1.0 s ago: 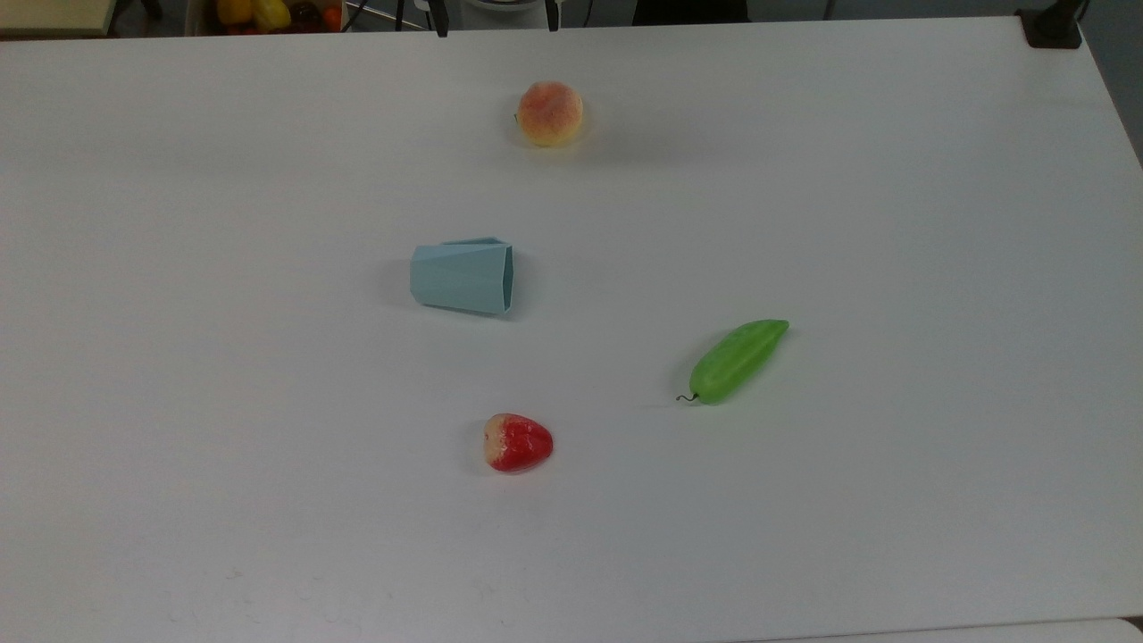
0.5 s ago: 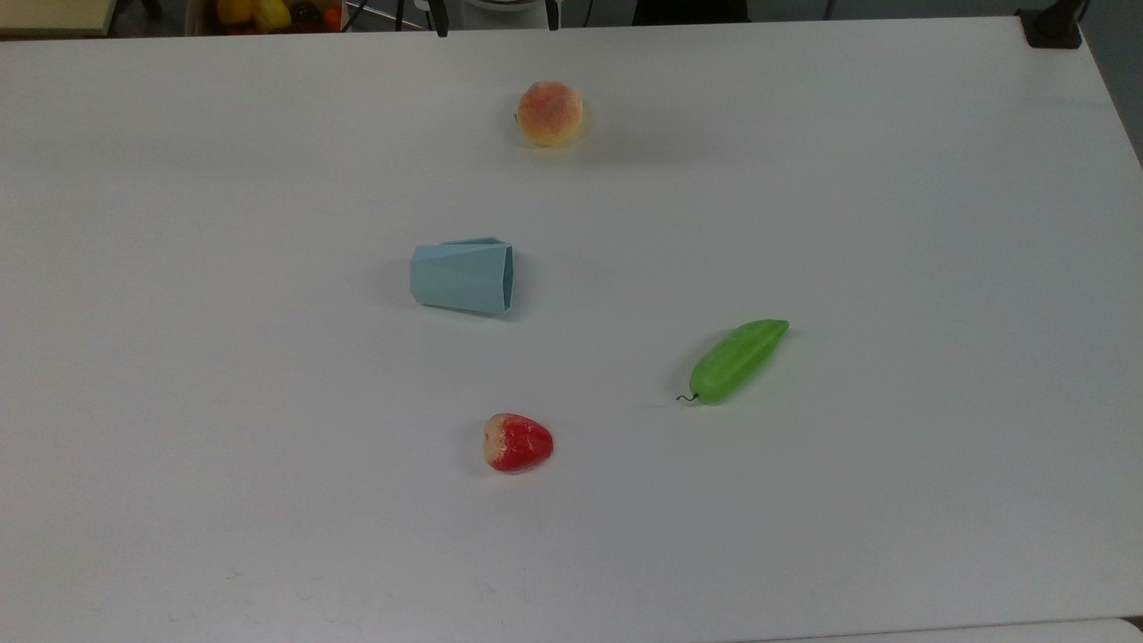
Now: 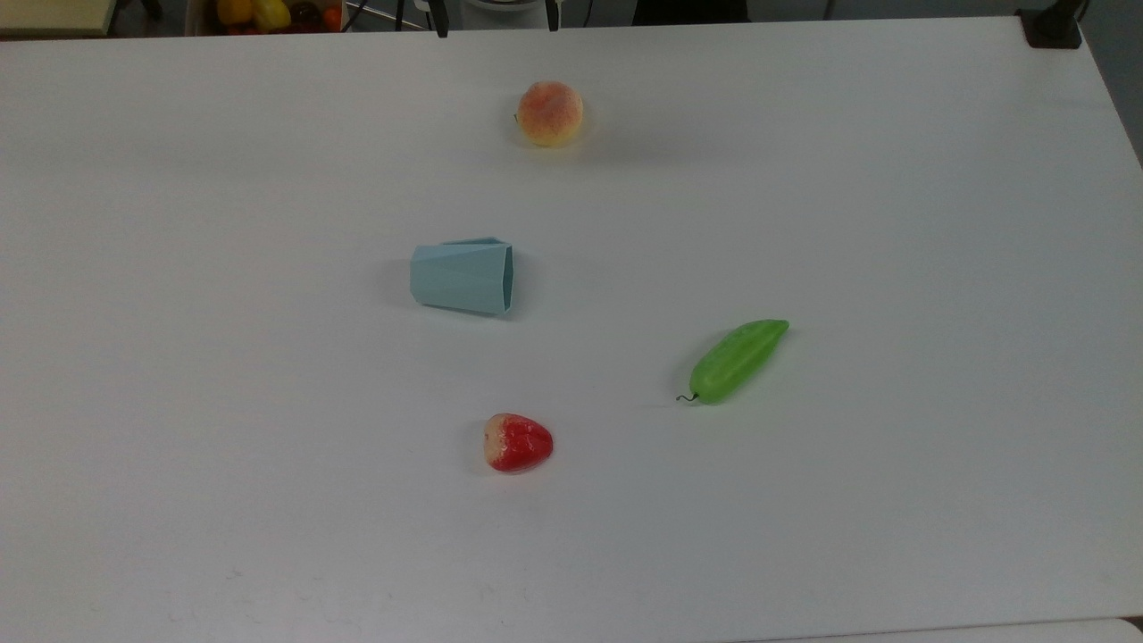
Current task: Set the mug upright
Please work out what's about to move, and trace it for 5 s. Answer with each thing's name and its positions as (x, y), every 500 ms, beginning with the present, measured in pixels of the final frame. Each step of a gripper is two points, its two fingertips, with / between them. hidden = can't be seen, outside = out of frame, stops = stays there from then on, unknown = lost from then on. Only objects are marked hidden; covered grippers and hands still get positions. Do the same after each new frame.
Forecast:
light blue hexagonal mug: (463, 277) (463, 277) (463, 277) (463, 277) (463, 277) (463, 277) (461, 277) (451, 272) (459, 264) (507, 240) (448, 212)
gripper: (450, 33)/(551, 28) (459, 58)/(559, 56) (474, 123)/(570, 143) (486, 194)/(567, 232) (474, 229)/(546, 267) (465, 244)/(530, 276) (430, 247)/(493, 280) (417, 255)/(452, 273) (419, 254)/(432, 260) (472, 243)/(481, 245) (417, 227)/(426, 227)

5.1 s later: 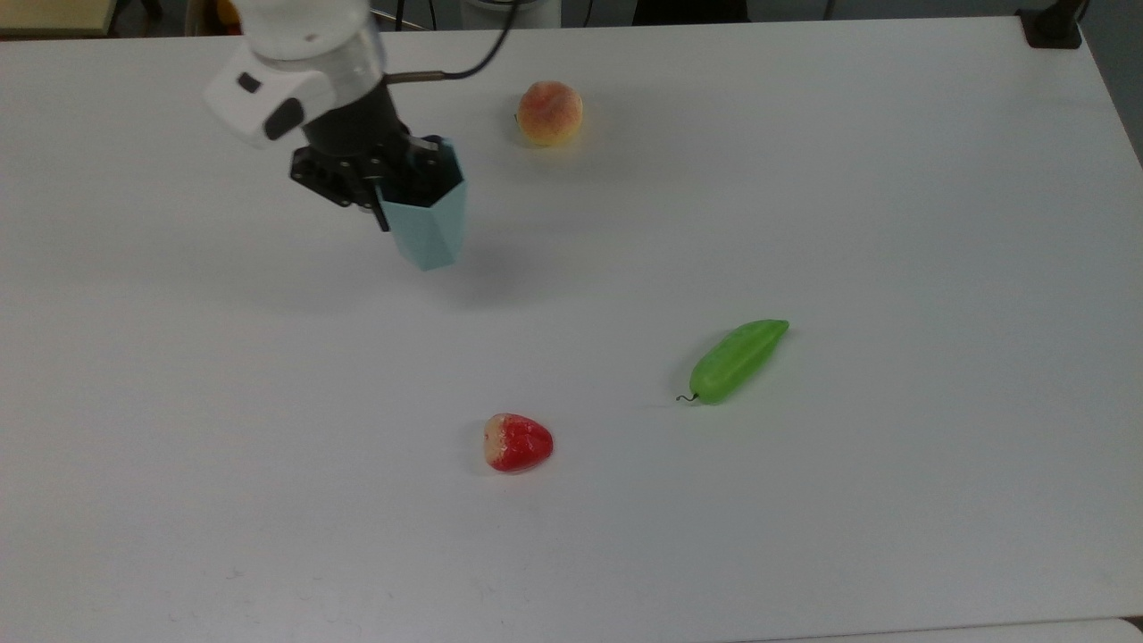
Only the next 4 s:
light blue hexagonal mug: (425, 205) (358, 201) (355, 223) (355, 245) (361, 247) stops
gripper: (387, 224)/(396, 223) (328, 223)/(337, 221) (323, 257)/(331, 254) (319, 274)/(341, 265) (297, 269)/(378, 241) (288, 125)/(386, 114) outside outside outside

